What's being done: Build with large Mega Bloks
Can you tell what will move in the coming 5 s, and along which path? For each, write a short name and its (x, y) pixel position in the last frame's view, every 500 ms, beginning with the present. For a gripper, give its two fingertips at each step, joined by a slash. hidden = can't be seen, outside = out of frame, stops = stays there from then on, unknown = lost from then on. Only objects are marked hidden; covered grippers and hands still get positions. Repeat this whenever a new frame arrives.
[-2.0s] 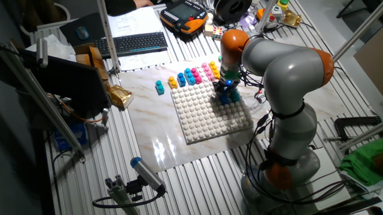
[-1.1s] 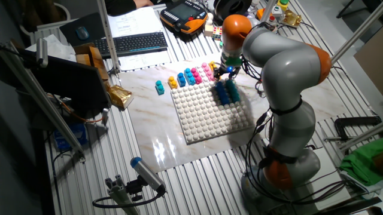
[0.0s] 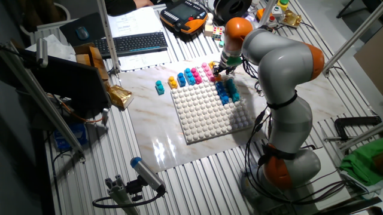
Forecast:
long yellow block: (215, 71) (215, 71) (215, 71) (215, 71) (215, 71) (216, 71) (218, 70) (220, 70) (222, 72) (224, 73) (222, 75)
robot gripper: (215, 75)/(227, 73) (215, 75)/(227, 73) (215, 75)/(227, 73) (214, 73)/(226, 71) (213, 72)/(223, 70) (213, 71)/(221, 69) (215, 70)/(222, 68) (216, 70)/(224, 69) (219, 71)/(226, 70) (221, 73)/(229, 72) (219, 75)/(226, 74)

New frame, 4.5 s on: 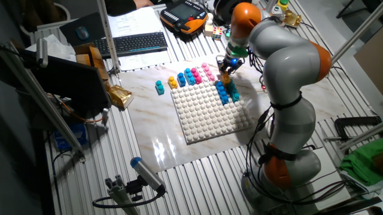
long yellow block: (224, 73) (222, 75) (220, 78) (218, 81) (215, 87) (213, 92) (212, 96) stops
robot gripper: (221, 73)/(229, 72) (219, 75)/(226, 74) (217, 78)/(224, 77) (215, 81)/(222, 79) (212, 87)/(219, 86) (210, 92)/(217, 91) (209, 96)/(216, 94) (209, 96)/(216, 95) (209, 97)/(216, 96) (207, 97)/(216, 96) (207, 93)/(219, 91)

